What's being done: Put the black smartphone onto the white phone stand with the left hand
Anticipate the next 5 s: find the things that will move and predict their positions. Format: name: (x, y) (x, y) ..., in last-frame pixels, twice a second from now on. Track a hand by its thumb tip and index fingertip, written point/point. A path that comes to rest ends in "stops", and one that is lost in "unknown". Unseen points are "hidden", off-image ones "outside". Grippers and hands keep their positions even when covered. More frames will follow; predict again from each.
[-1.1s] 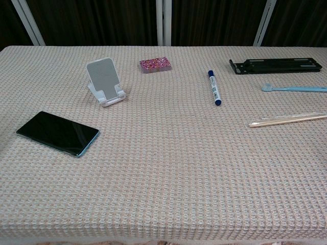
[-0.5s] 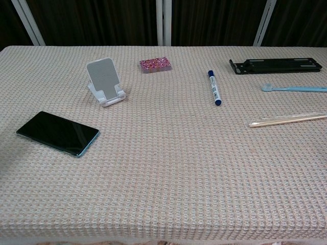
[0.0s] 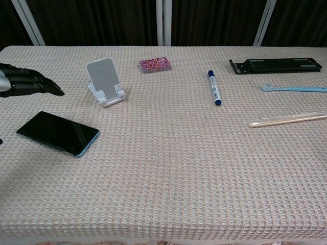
black smartphone: (58, 134) (58, 134) (58, 134) (58, 134) (58, 134) (57, 134) (55, 130) (50, 123) (40, 90) (46, 47) (82, 53)
left robot hand: (2, 141)/(64, 94) (18, 149)/(75, 110) (25, 148)/(75, 116) (35, 146)/(77, 121) (36, 145)/(75, 122) (36, 145)/(74, 121) (34, 141)/(72, 117) (29, 136)/(67, 109) (12, 100)/(56, 74) (10, 49)/(59, 30) (53, 47)/(100, 38)

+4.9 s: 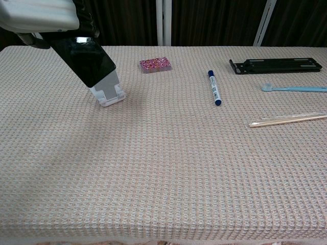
black smartphone: (78, 53) (96, 53) (98, 63) (101, 65) (103, 65) (103, 66) (104, 65) (105, 63) stops
left robot hand: (49, 47)/(96, 38) (70, 45)/(118, 40) (76, 56)/(123, 58) (82, 58)/(127, 65) (83, 58)/(129, 64) (82, 59)/(129, 66) (83, 60)/(131, 66) (83, 62)/(137, 68) (75, 62)/(133, 60) (54, 60)/(121, 41) outside

